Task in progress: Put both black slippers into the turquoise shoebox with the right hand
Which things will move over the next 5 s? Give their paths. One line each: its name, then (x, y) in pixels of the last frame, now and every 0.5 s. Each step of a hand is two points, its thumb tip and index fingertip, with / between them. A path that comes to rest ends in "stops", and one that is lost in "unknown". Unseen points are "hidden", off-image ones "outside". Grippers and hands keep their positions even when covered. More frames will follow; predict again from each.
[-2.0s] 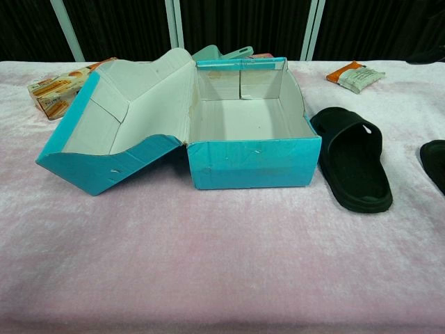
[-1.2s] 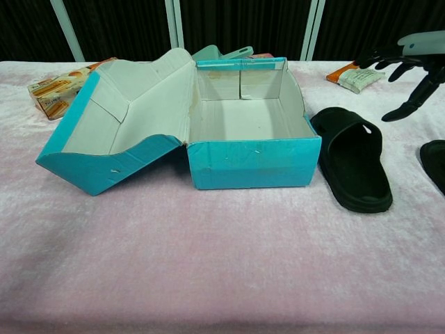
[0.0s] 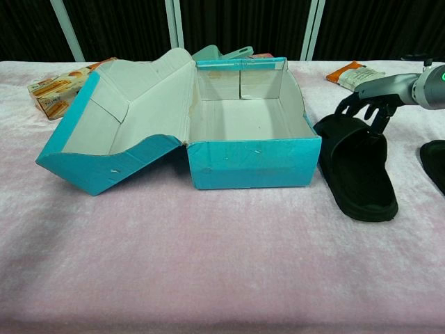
black slipper: (356, 167) (367, 157) (416, 106) (353, 46) (285, 28) (250, 58) (233, 86) (225, 84) (226, 68) (224, 82) (228, 103)
turquoise shoebox: (186, 123) (186, 123) (186, 123) (186, 123) (186, 123) (186, 123) (186, 123) (186, 124) (186, 123) (190, 127) (196, 133)
right robot hand: (359, 143)/(335, 115) (365, 127)/(343, 99) (421, 61)/(391, 38) (372, 15)/(343, 6) (309, 7)/(288, 0) (276, 34)/(260, 12) (261, 59)/(248, 38) (251, 57)/(239, 35) (254, 40)/(242, 17) (251, 61)/(238, 32) (253, 88)/(239, 54)

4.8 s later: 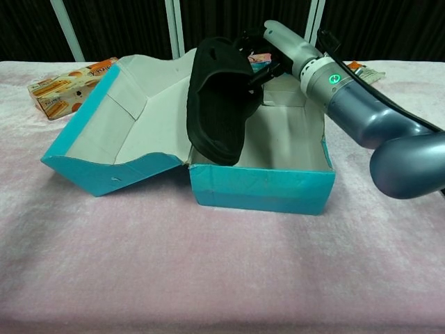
black slipper: (222, 99) (236, 109) (248, 118) (246, 125) (248, 135) (250, 140) (250, 141) (250, 141) (250, 143) (250, 146) (250, 147)
turquoise shoebox: (195, 133) (199, 133) (202, 134) (202, 136) (204, 144) (206, 148) stops
right robot hand: (248, 86)/(234, 51) (259, 93)/(246, 59) (268, 100)/(255, 67) (264, 110)/(252, 77) (264, 118)/(247, 83) (259, 132)/(240, 80) (267, 123)/(243, 65) (282, 98)/(252, 66) (278, 100)/(249, 86) (273, 113)/(247, 101) (303, 99)/(271, 50)

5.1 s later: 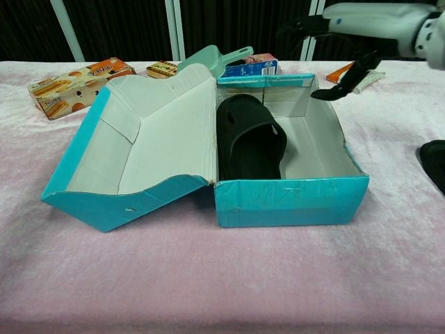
black slipper: (439, 167) (439, 167) (439, 167) (439, 167) (439, 167) (439, 164) (437, 142) (423, 82) (374, 49) (314, 64) (299, 88)
right robot hand: (311, 95)/(277, 36) (407, 129)/(361, 76) (444, 155)/(413, 105) (444, 170)/(436, 118) outside outside outside outside (395, 11)/(372, 2) (340, 40)/(319, 10) (326, 68)/(303, 31)

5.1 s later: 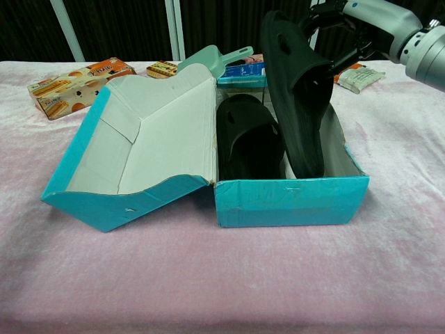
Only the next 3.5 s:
black slipper: (250, 147) (259, 152) (262, 154) (263, 154) (263, 154) (263, 154) (263, 154) (276, 150)
black slipper: (298, 94) (295, 128) (298, 139) (312, 142) (316, 146) (316, 146) (315, 147) (324, 143)
turquoise shoebox: (208, 149) (218, 154) (221, 156) (222, 155) (222, 155) (222, 155) (222, 156) (235, 151)
right robot hand: (325, 73)/(301, 36) (319, 111)/(288, 76) (322, 120)/(289, 86) (325, 124)/(282, 58) (345, 84)/(306, 47) (335, 84)/(298, 91) (323, 101)/(289, 111) (330, 106)/(298, 115)

